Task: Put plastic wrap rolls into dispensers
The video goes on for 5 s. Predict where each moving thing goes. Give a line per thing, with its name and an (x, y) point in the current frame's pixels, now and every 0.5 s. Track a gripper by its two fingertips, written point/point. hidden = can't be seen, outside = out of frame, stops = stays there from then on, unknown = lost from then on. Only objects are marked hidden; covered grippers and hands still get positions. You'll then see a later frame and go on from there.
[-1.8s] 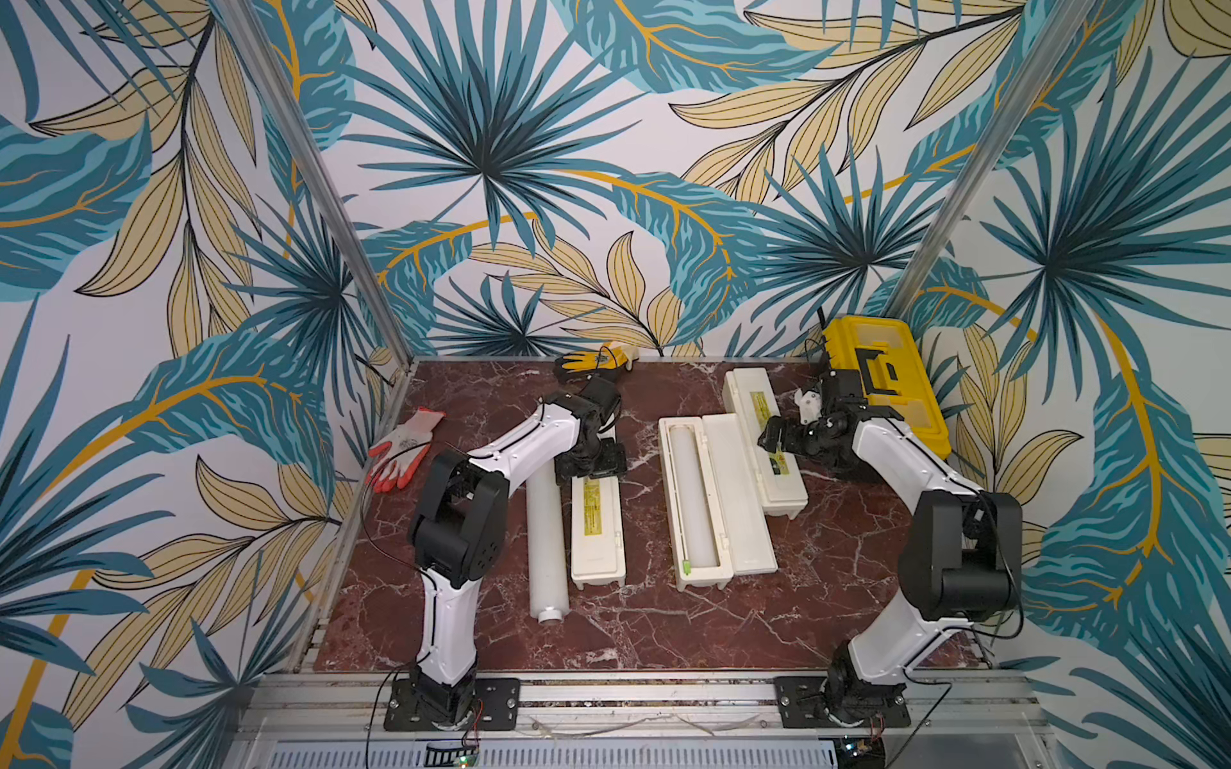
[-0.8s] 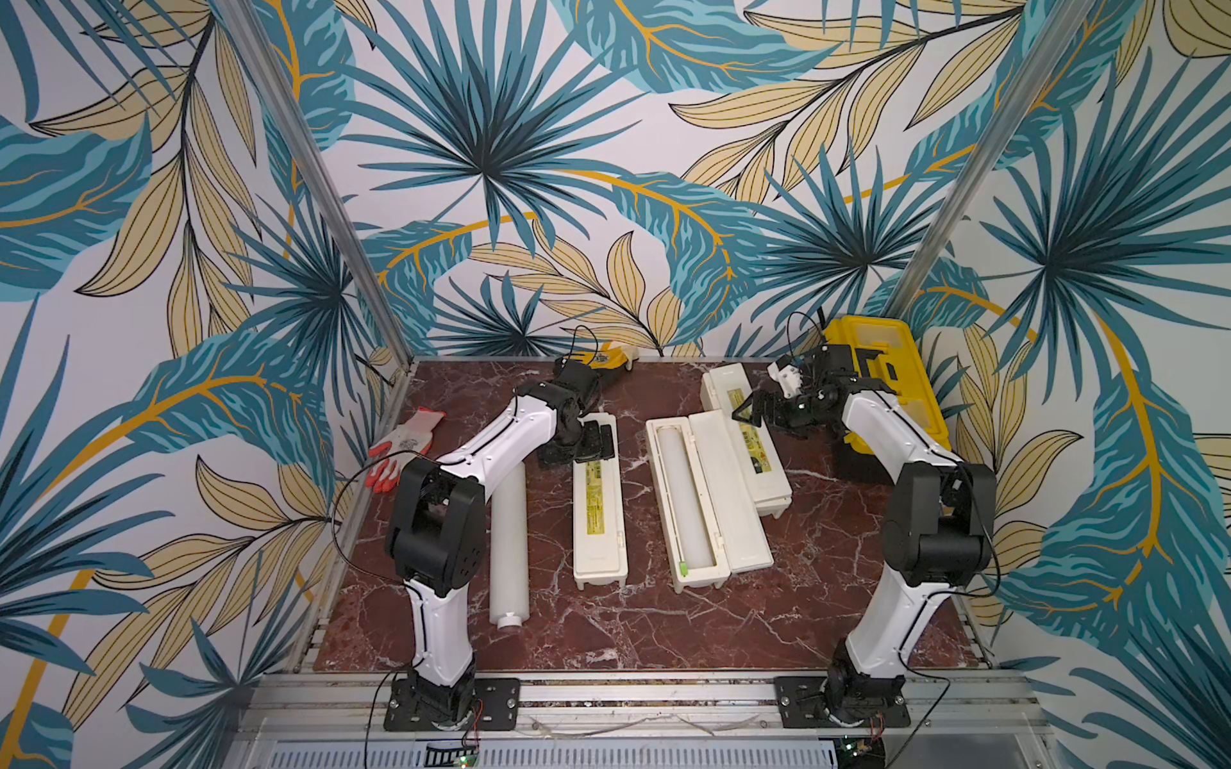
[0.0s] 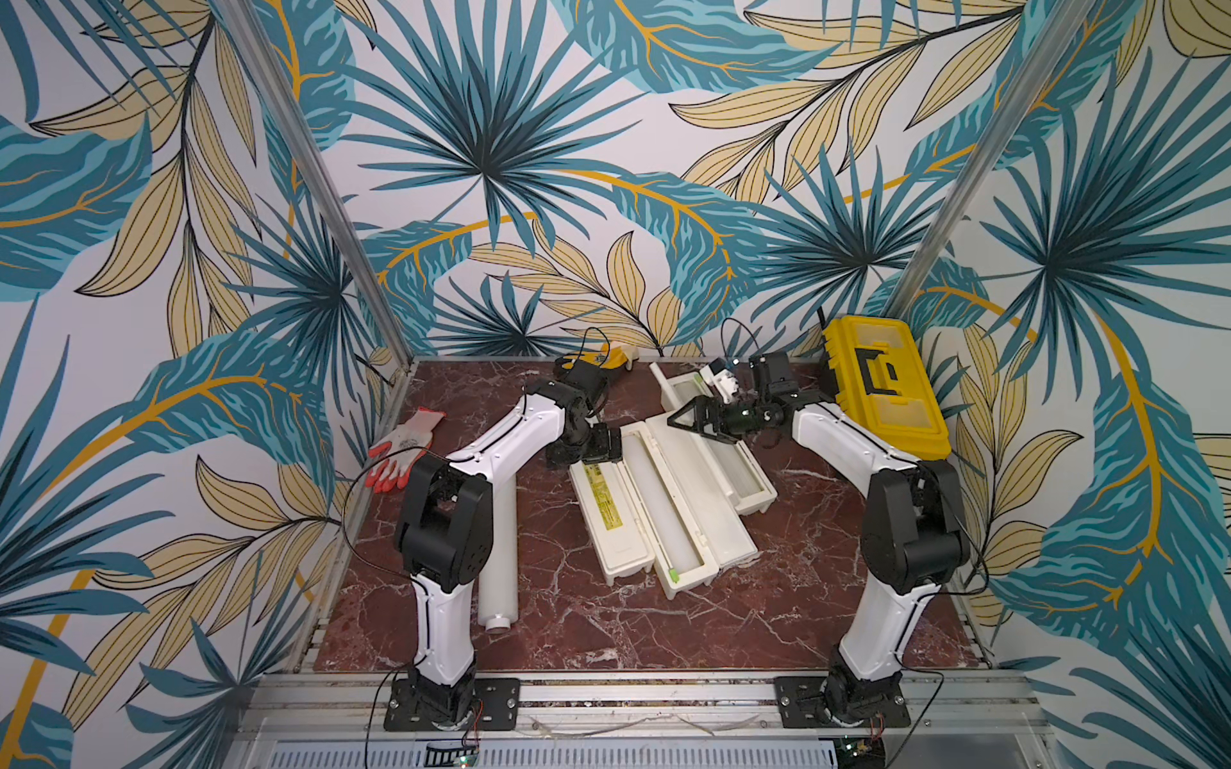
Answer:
cream hinged dispenser box: (714, 438) (717, 442) (742, 433) (761, 428) stops
robot's left gripper: (572, 467)/(618, 460) (573, 466)/(619, 460) (573, 466)/(619, 460) (564, 454)/(610, 447) (519, 437)/(565, 424) (515, 442)/(560, 430) (511, 443)/(555, 431) (497, 442)/(540, 426) (488, 442)/(529, 423) stops
robot's right gripper: (669, 421)/(692, 430) (679, 442)/(708, 443) (695, 434)/(726, 433) (712, 424)/(755, 425) (658, 433)/(705, 424) (652, 473)/(688, 458) (685, 465)/(723, 447) (628, 433)/(675, 419) (569, 445)/(613, 434) (569, 461)/(609, 449) (572, 462)/(611, 452)

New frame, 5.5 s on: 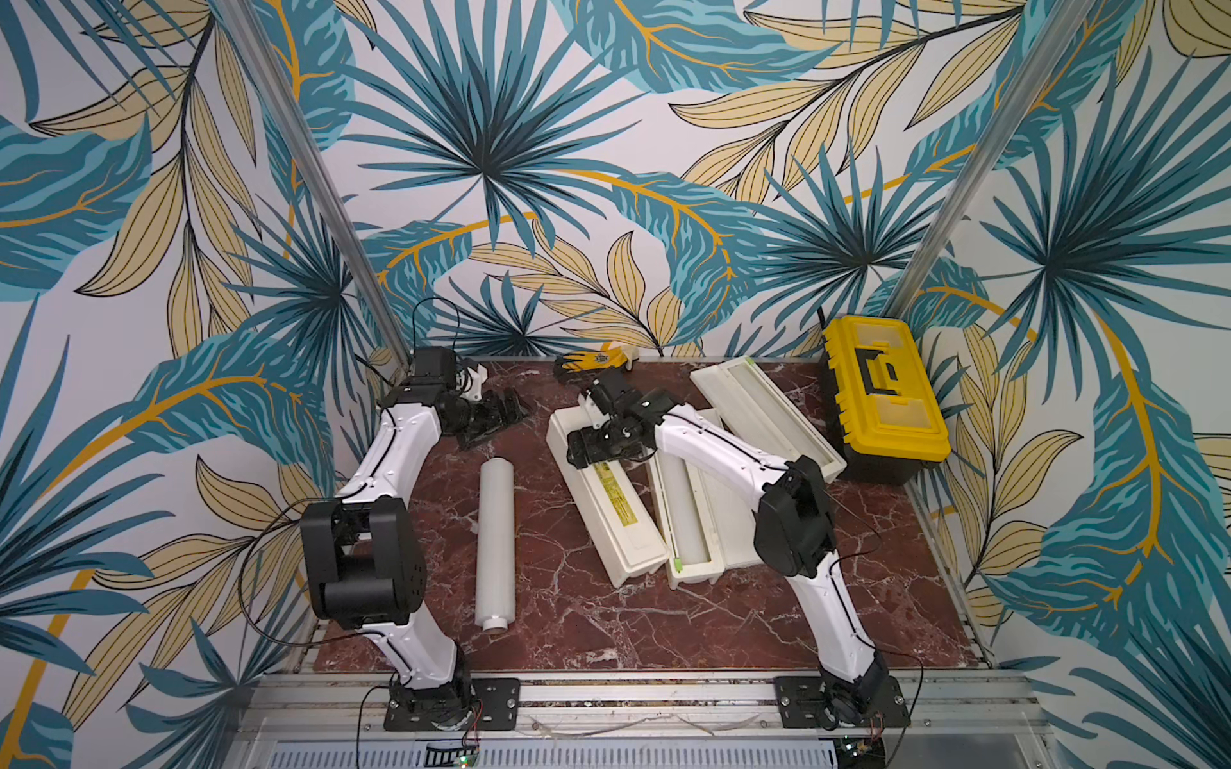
cream dispenser lid with yellow label: (614, 484) (604, 447) (596, 420) (592, 413) (587, 413) (584, 423) (581, 436) (585, 440) (594, 450) (602, 464) (610, 476)
cream dispenser base tray: (604, 494) (593, 454) (584, 426) (582, 418) (577, 415) (574, 423) (571, 438) (577, 440) (587, 454) (582, 483) (578, 501)
robot's left gripper: (496, 432)/(531, 411) (520, 393)/(541, 379) (550, 387)/(562, 380) (557, 380)/(568, 373) (560, 379)/(572, 369) (564, 383)/(581, 371) (560, 378)/(577, 369) (563, 383)/(579, 374) (566, 404)/(594, 391) (568, 439)/(594, 425) (562, 465)/(584, 457)
robot's right gripper: (570, 457)/(607, 449) (581, 390)/(607, 394) (572, 379)/(586, 385) (574, 367)/(581, 375) (572, 371)/(583, 378) (574, 382)/(587, 392) (572, 397)/(583, 406) (573, 399)/(586, 408) (577, 411)/(596, 421) (577, 440)/(602, 451) (580, 428)/(605, 439)

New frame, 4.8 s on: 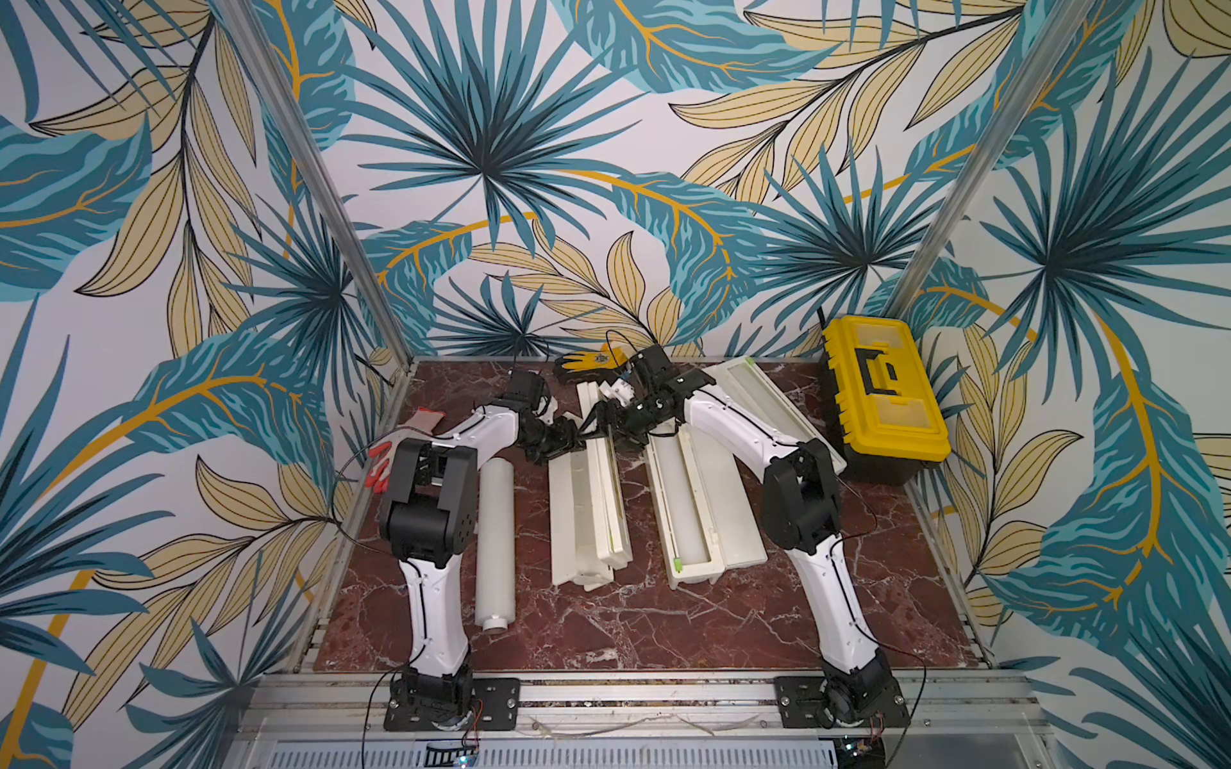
white plastic wrap roll: (496, 542) (496, 542) (496, 542) (493, 542) (490, 542) (491, 542) (496, 541) (505, 531) (531, 496) (564, 494) (568, 495)
cream dispenser lid with yellow label: (606, 473) (617, 481) (628, 489) (633, 492) (628, 495) (621, 499) stops
robot's left gripper: (563, 456)/(587, 446) (553, 464)/(575, 456) (533, 462)/(555, 458) (514, 454)/(554, 447) (486, 459)/(532, 448) (471, 505)/(517, 490) (475, 532)/(514, 518) (484, 535)/(516, 525) (512, 479)/(546, 467) (543, 481)/(575, 473) (547, 483)/(579, 477)
robot's right gripper: (577, 436)/(602, 448) (594, 434)/(622, 443) (602, 454)/(633, 457) (601, 465)/(632, 463) (600, 464)/(630, 461) (590, 467)/(632, 463) (593, 457)/(637, 453) (596, 446)/(641, 441) (608, 434)/(652, 430) (628, 441)/(672, 440) (626, 440)/(669, 438)

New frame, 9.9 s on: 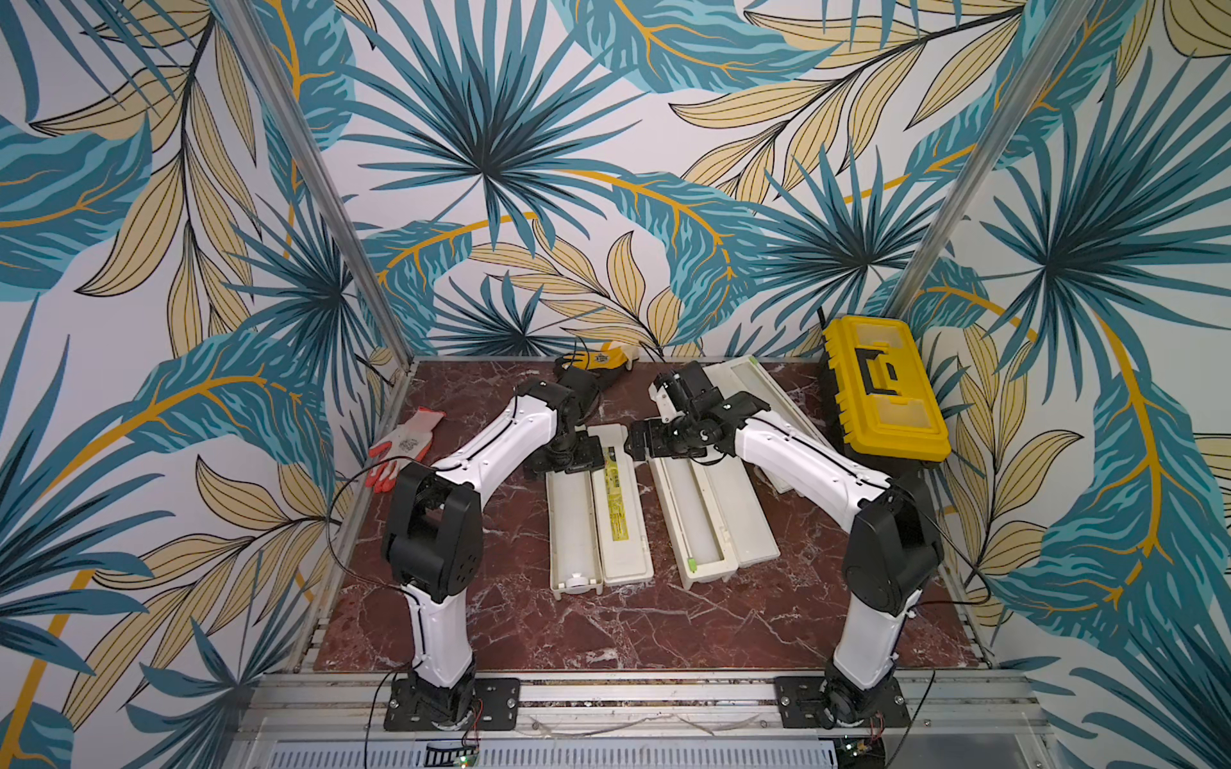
white plastic wrap roll: (571, 509) (571, 509) (569, 509) (564, 509) (564, 509) (578, 506) (587, 504) (587, 504) (592, 504) (612, 527) (612, 527)
cream dispenser lid with yellow label: (619, 502) (619, 502) (619, 502) (619, 502) (627, 509) (633, 481) (636, 475) (633, 475) (623, 475) (625, 477) (620, 503)
cream dispenser base tray: (571, 509) (571, 509) (569, 509) (566, 509) (566, 509) (579, 507) (589, 506) (589, 506) (594, 506) (612, 529) (612, 529)
robot's left gripper: (542, 479)/(590, 470) (509, 453)/(554, 439) (503, 441)/(541, 422) (490, 504)/(528, 479) (502, 535)/(538, 505) (519, 550)/(557, 522) (519, 537)/(560, 513) (499, 457)/(534, 432) (532, 452)/(563, 429) (552, 462)/(584, 440) (477, 446)/(509, 416)
robot's right gripper: (625, 448)/(668, 446) (601, 465)/(645, 456) (593, 476)/(638, 467) (594, 476)/(637, 470) (603, 483)/(639, 478) (602, 438)/(643, 434) (603, 445)/(643, 435) (597, 447)/(636, 437) (588, 445)/(626, 436) (590, 448)/(630, 439) (581, 482)/(620, 471)

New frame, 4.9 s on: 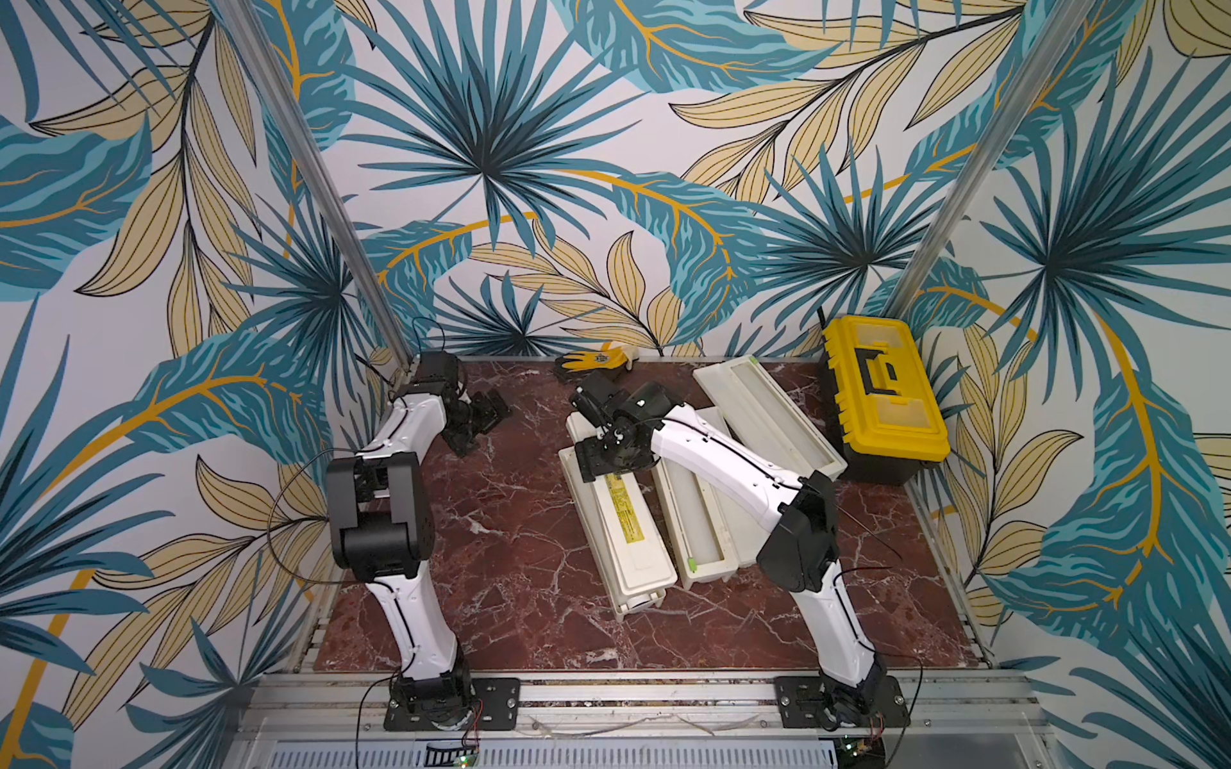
cream dispenser lid with yellow label: (621, 500) (615, 517) (610, 523) (610, 523) (611, 523) (612, 523) (612, 523) (615, 521) (622, 516) (614, 514) (612, 520)
robot's left gripper: (483, 443)/(516, 414) (478, 481)/(512, 451) (479, 491)/(513, 461) (484, 501)/(518, 470) (497, 503)/(531, 474) (503, 509)/(538, 479) (511, 517)/(547, 488) stops
robot's right gripper: (586, 472)/(626, 463) (582, 493)/(619, 481) (578, 495)/(616, 482) (573, 500)/(618, 484) (576, 502)/(622, 486) (576, 500)/(620, 480) (578, 505)/(622, 486) (582, 508)/(622, 493) (588, 495)/(628, 480) (582, 495)/(621, 480) (580, 506)/(617, 490)

